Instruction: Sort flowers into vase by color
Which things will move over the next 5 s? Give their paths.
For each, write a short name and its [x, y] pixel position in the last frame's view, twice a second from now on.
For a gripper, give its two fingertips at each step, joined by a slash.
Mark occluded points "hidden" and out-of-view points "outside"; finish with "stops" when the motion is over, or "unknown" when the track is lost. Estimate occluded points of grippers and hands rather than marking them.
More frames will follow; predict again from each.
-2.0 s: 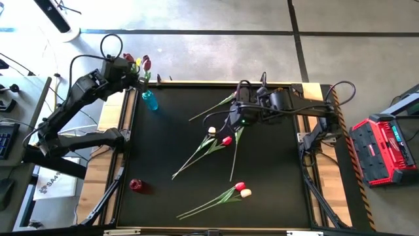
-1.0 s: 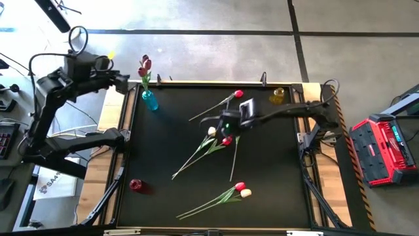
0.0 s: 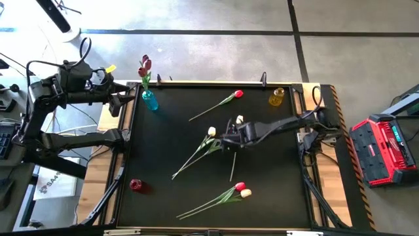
white tulip: [236, 143] [236, 143] [239, 138] [242, 133] [248, 122] [266, 90] [286, 66] [294, 60] [291, 63] [289, 66] [287, 68]
left gripper: [136, 87]/[135, 98] [136, 90]/[137, 102] [137, 89]/[138, 100] [137, 88]/[140, 98] [138, 87]/[141, 96] [141, 86]/[145, 94] [145, 84]/[149, 91] [151, 85]/[155, 93] [153, 88]/[158, 97] [153, 90]/[159, 99] [155, 95]/[160, 103]
right gripper: [232, 134]/[244, 136] [236, 130]/[240, 131] [238, 125]/[241, 126] [240, 120]/[243, 120] [246, 110]/[248, 110] [266, 82]/[269, 82] [287, 61]/[289, 62] [294, 55]/[297, 56] [291, 57]/[294, 58] [289, 60]/[292, 62] [287, 63]/[291, 65]

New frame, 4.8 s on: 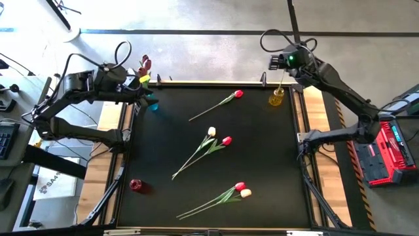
left gripper: [154, 92]/[159, 101] [158, 99]/[163, 107] [162, 105]/[166, 114] [169, 113]/[172, 122] [189, 128]/[186, 139] [189, 131]/[187, 143] [190, 135]/[188, 146] [192, 140]/[192, 150] [193, 146]/[196, 155] [195, 150]/[198, 155] [196, 149]/[197, 151]
right gripper: [287, 62]/[290, 64] [286, 65]/[292, 67] [284, 68]/[294, 71] [282, 72]/[295, 76] [278, 81]/[291, 84] [273, 91]/[286, 94] [268, 101]/[281, 105] [263, 111]/[274, 116] [258, 121]/[266, 128] stops

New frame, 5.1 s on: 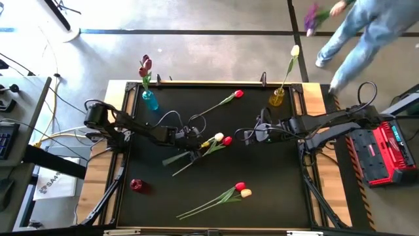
white tulip: [198, 148] [204, 133] [206, 121] [206, 121] [206, 121] [221, 113] [258, 93] [292, 78] [298, 80] [294, 83] [293, 80]
left gripper: [196, 148]/[197, 150] [200, 135]/[201, 137] [207, 119]/[208, 121] [207, 118]/[208, 120] [207, 118]/[208, 121] [206, 120]/[208, 123] [205, 122]/[208, 127] [204, 123]/[208, 128] [205, 120]/[208, 125] stops
right gripper: [257, 123]/[264, 130] [251, 115]/[247, 125] [230, 110]/[227, 116] [219, 109]/[219, 117] [214, 109]/[215, 114] [226, 103]/[227, 106] [261, 88]/[263, 90] [295, 77]/[297, 79] [301, 78]/[303, 80] [297, 80]/[299, 82] [296, 76]/[298, 78]

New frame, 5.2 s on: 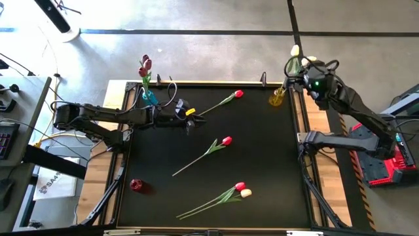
white tulip: [294, 77] [290, 76] [287, 76] [283, 76] [280, 75] stops
left gripper: [204, 117]/[207, 122] [204, 117]/[207, 122] [204, 117]/[206, 122] [203, 117]/[206, 123] [202, 119]/[204, 124] [201, 125]/[204, 131] [202, 140]/[204, 146] [198, 155]/[198, 162] [193, 172]/[191, 180] [191, 175]/[188, 184] [192, 175]/[189, 184]
right gripper: [297, 72]/[299, 74] [291, 71]/[294, 74] [286, 70]/[290, 74] [285, 70]/[290, 75] [286, 72]/[292, 78] [278, 80]/[285, 88] [259, 99]/[264, 110] [238, 143]/[240, 157] [232, 184]/[237, 195] [228, 192]/[233, 203] [225, 194]/[229, 202]

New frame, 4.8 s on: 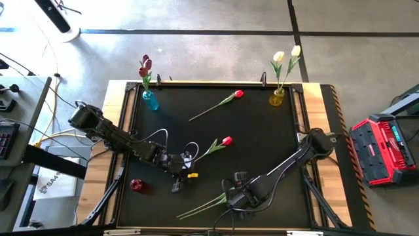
cream tulip: [221, 203] [221, 203] [223, 202] [222, 202] [218, 202] [214, 199] [212, 193] [210, 187] [210, 183] [210, 179] [213, 179]
bright red tulip: [215, 199] [215, 200] [216, 189] [216, 184] stops
right gripper: [227, 192]/[231, 203] [224, 197]/[226, 201] [223, 194]/[224, 199] [219, 189]/[222, 196] [215, 184]/[219, 193] [212, 178]/[218, 189] [211, 173]/[219, 182] [212, 167]/[221, 175] [215, 160]/[225, 167] [219, 153]/[228, 159] [218, 150]/[228, 156]

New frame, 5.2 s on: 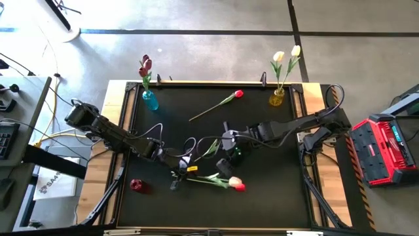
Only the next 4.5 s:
cream tulip: [213, 178] [216, 169] [219, 153] [221, 132] [220, 118] [219, 112] [220, 114] [221, 119] [221, 122] [221, 122]
left gripper: [189, 174]/[188, 177] [193, 169]/[192, 172] [200, 156]/[200, 158] [204, 136]/[204, 138] [204, 121]/[205, 123] [206, 116]/[207, 119] [207, 118]/[208, 121] [207, 122]/[208, 125] [207, 126]/[208, 129] [207, 126]/[208, 129]
right gripper: [217, 148]/[227, 154] [211, 134]/[217, 142] [217, 119]/[213, 124] [233, 111]/[228, 117] [244, 110]/[239, 117] [252, 115]/[246, 127] [242, 130]/[236, 140] [229, 147]/[225, 153] [222, 159]/[218, 165] [220, 168]/[216, 173]

